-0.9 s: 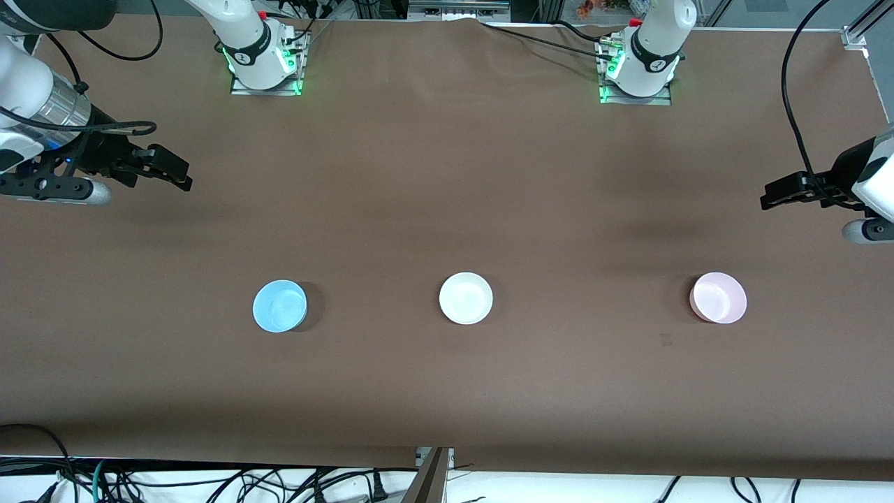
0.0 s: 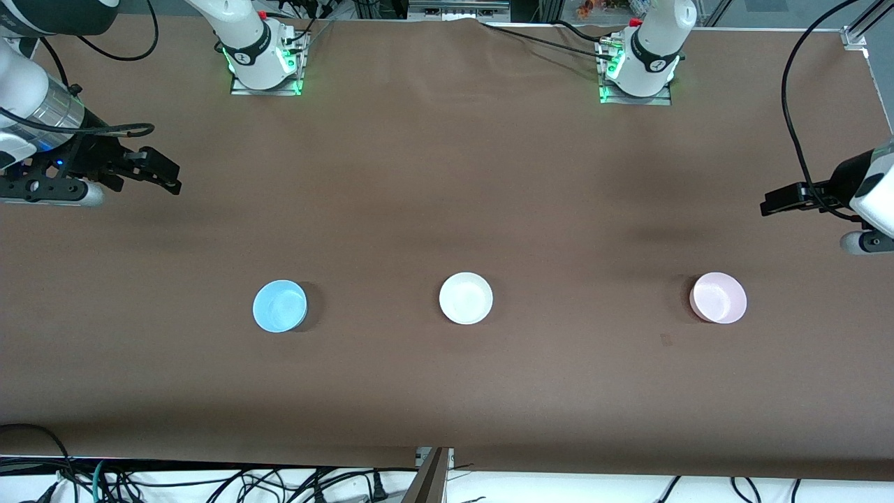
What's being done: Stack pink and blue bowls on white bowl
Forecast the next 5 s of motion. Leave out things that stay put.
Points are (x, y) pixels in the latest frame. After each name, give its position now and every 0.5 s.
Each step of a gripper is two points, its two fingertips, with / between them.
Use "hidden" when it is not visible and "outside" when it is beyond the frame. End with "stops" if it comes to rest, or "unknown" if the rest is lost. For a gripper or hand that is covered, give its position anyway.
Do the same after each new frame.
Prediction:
pink bowl: (718, 298) (718, 298) (718, 298) (717, 298) (714, 297) (696, 301) (616, 311) (507, 297) (468, 294) stops
robot's left gripper: (764, 209)/(817, 206) (793, 245)/(834, 239) (746, 283)/(776, 281) (729, 293)/(755, 295) (733, 296)/(739, 297) (733, 301)/(734, 301) (629, 313)/(630, 313) (527, 293)/(528, 293) (494, 291)/(495, 291) stops
robot's right gripper: (123, 187)/(176, 190) (123, 187)/(176, 190) (123, 188)/(176, 191) (122, 188)/(175, 191) (124, 190)/(177, 193) (159, 227)/(206, 231) (204, 287)/(244, 289) (236, 302)/(269, 303) (246, 306)/(268, 307) (257, 310)/(258, 310) (251, 312)/(252, 312)

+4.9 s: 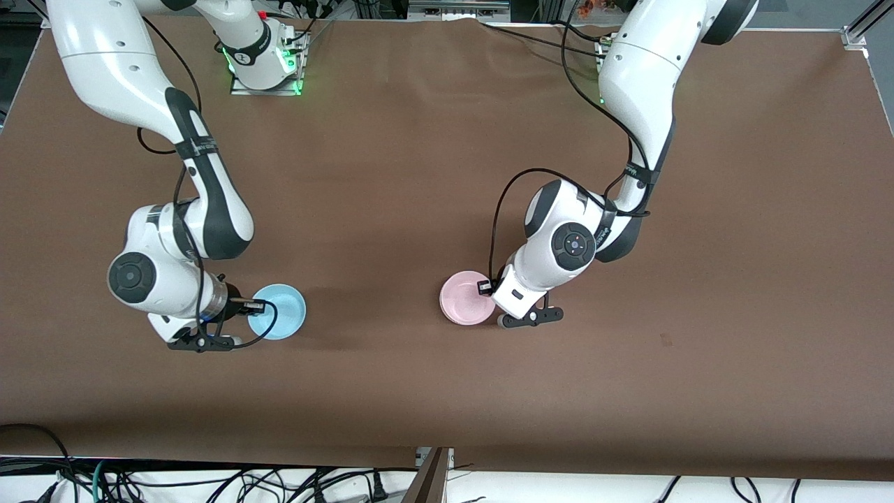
blue bowl: (277, 312) (319, 307) (361, 302) (414, 296) (460, 294) (469, 296) stops
robot's left gripper: (492, 293)/(493, 293) (492, 295)/(494, 294) (518, 299)/(545, 293) (711, 262)/(758, 253) (763, 220)/(810, 208) (750, 214)/(801, 207) (761, 213)/(814, 208) stops
robot's right gripper: (252, 311)/(254, 311) (279, 307)/(280, 307) (325, 295)/(326, 295) (391, 289)/(392, 290) (443, 285)/(444, 285) (447, 285)/(448, 286) (448, 288)/(449, 288) (445, 289)/(455, 293) (421, 286)/(448, 300) (316, 285)/(358, 300) (195, 224)/(246, 225)

